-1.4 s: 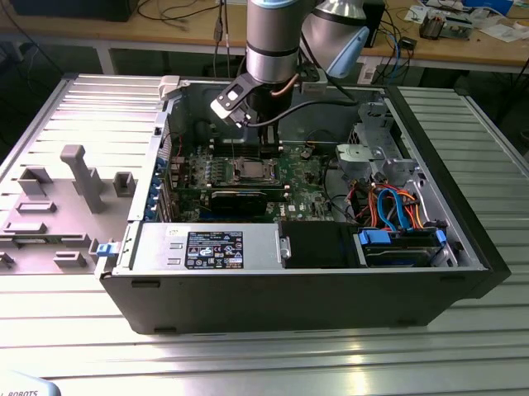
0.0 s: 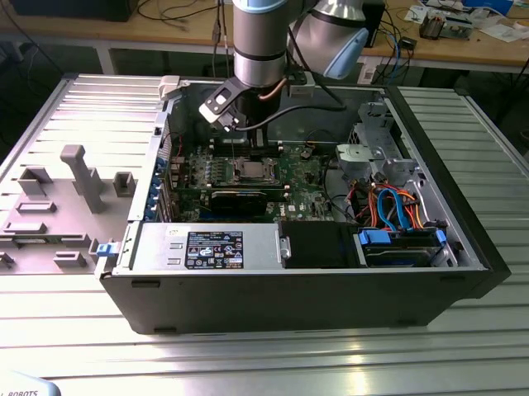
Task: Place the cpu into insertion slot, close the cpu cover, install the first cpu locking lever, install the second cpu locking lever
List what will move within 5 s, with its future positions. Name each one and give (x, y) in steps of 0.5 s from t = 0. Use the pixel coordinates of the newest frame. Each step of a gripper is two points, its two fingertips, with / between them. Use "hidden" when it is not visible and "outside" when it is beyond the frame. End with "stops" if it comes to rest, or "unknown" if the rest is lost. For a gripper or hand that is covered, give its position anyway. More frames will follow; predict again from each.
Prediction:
metal CPU socket cover: (264, 164) (262, 165) (259, 166) (257, 167) (256, 168) stops
gripper: (256, 160)/(256, 160) (253, 161)/(253, 161) (252, 161)/(252, 161) (248, 163)/(248, 162) (246, 164)/(246, 164) (245, 167)/(245, 166) (245, 169)/(245, 168) (245, 170)/(245, 170) (245, 169)/(245, 169) (246, 167)/(246, 167) (251, 167)/(251, 167)

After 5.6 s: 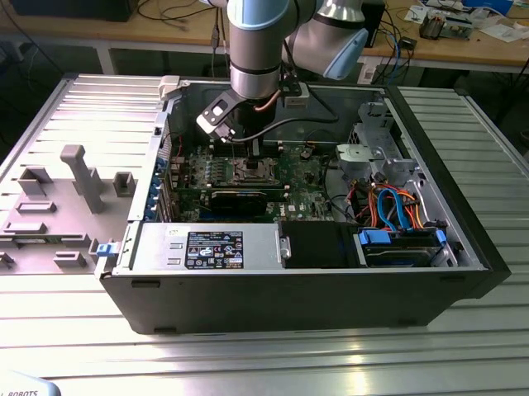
gripper: (252, 167)/(252, 167) (252, 167)/(252, 167) (252, 167)/(252, 166) (253, 164)/(253, 164) (253, 161)/(253, 161) (253, 158)/(253, 158) (253, 157)/(253, 157) (253, 156)/(253, 156) stops

